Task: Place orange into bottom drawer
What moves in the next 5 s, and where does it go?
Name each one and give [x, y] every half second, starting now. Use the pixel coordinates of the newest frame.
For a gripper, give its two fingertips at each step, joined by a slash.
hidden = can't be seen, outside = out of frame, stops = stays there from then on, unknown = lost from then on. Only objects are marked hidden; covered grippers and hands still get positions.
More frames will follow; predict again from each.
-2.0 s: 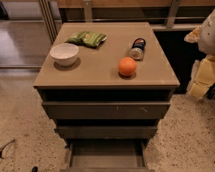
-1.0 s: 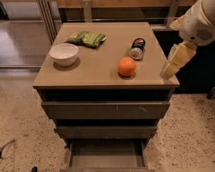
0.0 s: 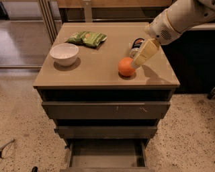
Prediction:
orange: [127, 67] [127, 67] [127, 67] [127, 67] [127, 67] [127, 67] [127, 67] [127, 67] [129, 68] [137, 80] [146, 91]
robot gripper: [133, 67]/[144, 30] [134, 72]/[143, 37] [132, 76]/[139, 43] [129, 79]/[135, 48] [126, 82]/[130, 54] [123, 82]/[129, 55] [120, 79]/[126, 61] [120, 77]/[125, 62] [122, 79]/[127, 63] [131, 92]/[135, 72] [140, 103]/[144, 81]

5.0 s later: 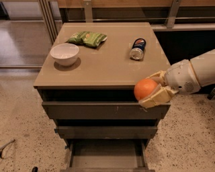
orange: [146, 91] [147, 110] [146, 135] [145, 139] [140, 143] [134, 147] [131, 148] [125, 153] [119, 158] [116, 161] [117, 162]
robot gripper: [140, 103]/[144, 81] [141, 123]/[143, 101] [141, 148]/[141, 126] [141, 151]/[141, 130] [137, 155]/[136, 134] [131, 158]/[130, 139] [129, 159]/[127, 140] [124, 164]/[122, 145] [118, 168]/[116, 150] [114, 170]/[112, 154] [115, 171]/[114, 155]

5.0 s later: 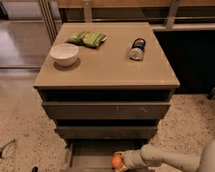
orange: [117, 162] [118, 162] [119, 159] [119, 155] [118, 153] [117, 154] [115, 155] [114, 154] stops
robot gripper: [115, 171]/[114, 155] [116, 170]/[115, 155] [116, 167]/[116, 152] [116, 163]/[116, 148] [115, 161]/[116, 147] [114, 162]/[115, 147] [113, 163]/[113, 148] [112, 162]/[112, 148] [111, 161]/[111, 147] [110, 161]/[111, 147] [110, 163]/[111, 148]

